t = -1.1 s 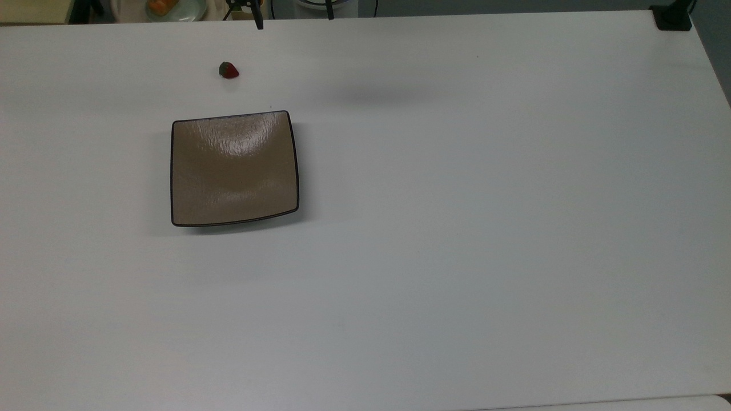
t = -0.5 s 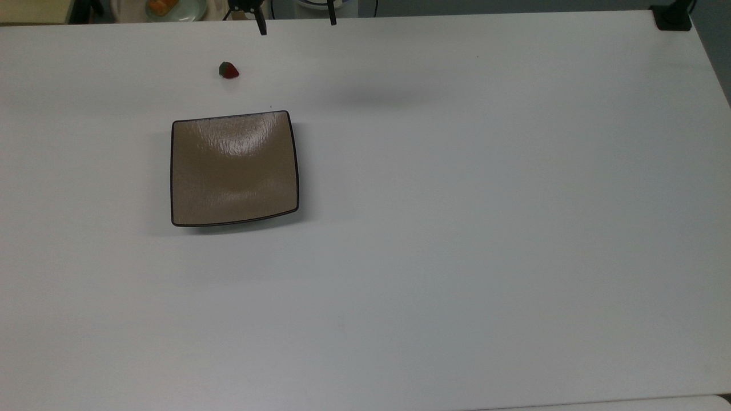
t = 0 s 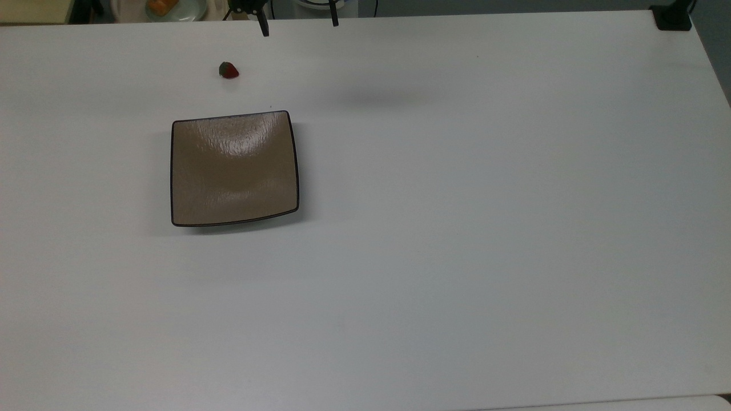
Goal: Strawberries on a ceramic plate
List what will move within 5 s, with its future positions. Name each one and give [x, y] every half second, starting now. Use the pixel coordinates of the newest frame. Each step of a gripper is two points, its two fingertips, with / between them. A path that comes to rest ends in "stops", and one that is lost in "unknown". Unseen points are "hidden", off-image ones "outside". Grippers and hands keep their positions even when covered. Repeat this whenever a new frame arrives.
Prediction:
gripper: [268, 30]/[331, 20] [270, 36]/[331, 24] [263, 34]/[315, 10] [259, 42]/[303, 13] [246, 49]/[285, 20] [228, 68]/[263, 38] [214, 78]/[244, 47] [215, 82]/[243, 53] [213, 80]/[237, 56] [219, 75]/[230, 63] [219, 74]/[229, 64]

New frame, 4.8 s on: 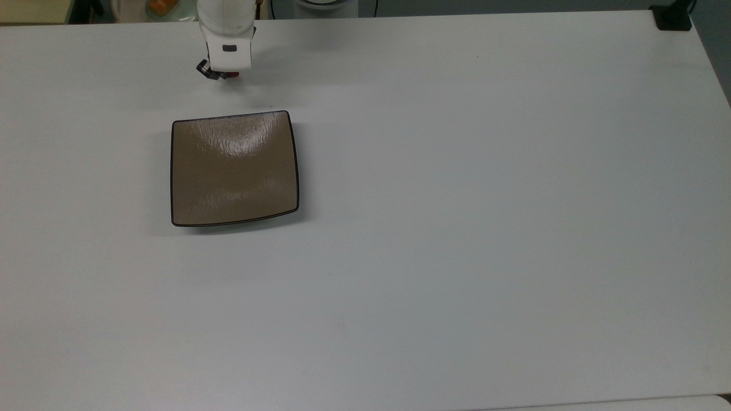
red strawberry: [230, 70] [228, 69] [220, 54] [229, 28] [242, 3] [249, 22] [242, 103] [241, 154] [236, 173] stops
gripper: [219, 74]/[229, 64] [219, 74]/[229, 64] [208, 60]/[219, 50] [214, 32]/[227, 21] [229, 2]/outside [236, 19]/[255, 12] [230, 103]/[250, 100] [230, 160]/[248, 158] [228, 173]/[247, 171] [199, 164]/[252, 160] [202, 80]/[265, 78]

